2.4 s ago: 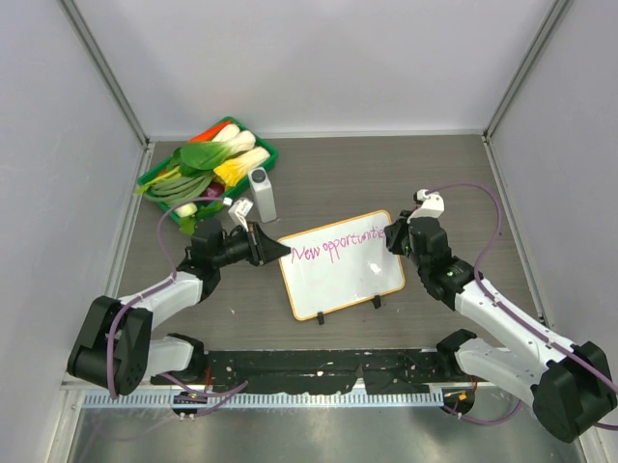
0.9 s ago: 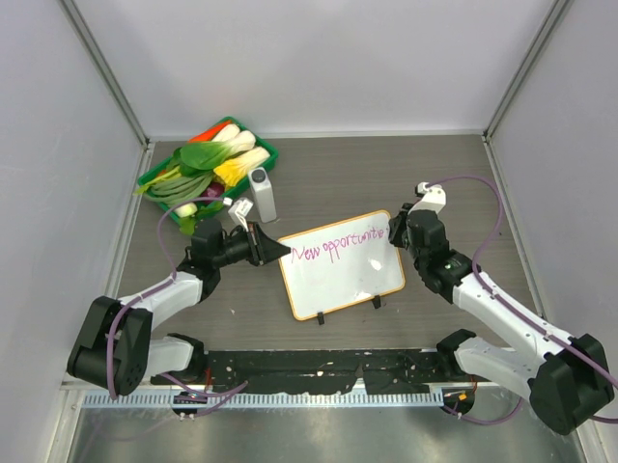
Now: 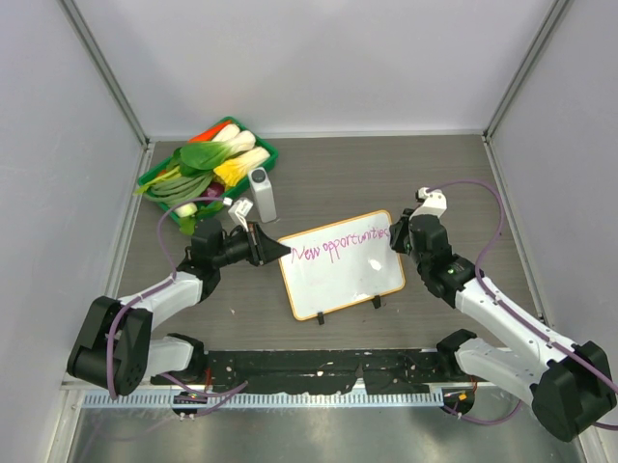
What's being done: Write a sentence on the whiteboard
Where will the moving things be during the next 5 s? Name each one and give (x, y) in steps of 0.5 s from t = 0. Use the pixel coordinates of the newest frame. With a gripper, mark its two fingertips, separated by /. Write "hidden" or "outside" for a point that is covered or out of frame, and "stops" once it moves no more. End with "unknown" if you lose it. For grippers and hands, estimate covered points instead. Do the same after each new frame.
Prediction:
pink marker: (406, 216) (409, 216) (413, 216) (404, 221) (383, 230) (362, 241) (341, 253) (328, 259) stops
robot's right gripper: (393, 228)/(398, 229) (388, 229)/(392, 230) (395, 222)/(399, 223) (386, 231)/(390, 231) (354, 245)/(358, 244) (319, 266)/(323, 264) (318, 268)/(322, 266) (318, 270)/(322, 268) (319, 274)/(323, 272) (320, 277)/(324, 275) (319, 271)/(323, 269)

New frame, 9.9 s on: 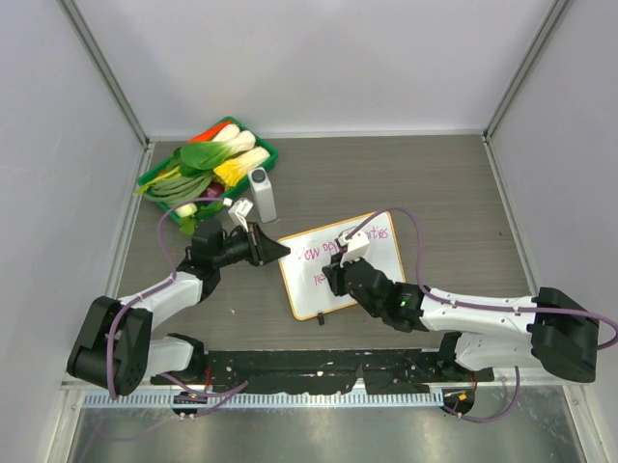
pink marker: (333, 258) (344, 253) (343, 254) (342, 255) (344, 259) (347, 256) (348, 257) (350, 259) stops
robot's right gripper: (325, 268)/(330, 266) (333, 263)/(337, 261) (331, 265)/(335, 264) (332, 266)/(336, 264) (333, 272)/(337, 270) (336, 266)/(340, 265) (337, 266)/(341, 264) (339, 270)/(343, 269) (338, 262)/(342, 261) (344, 261)/(348, 260) (343, 268)/(347, 266)

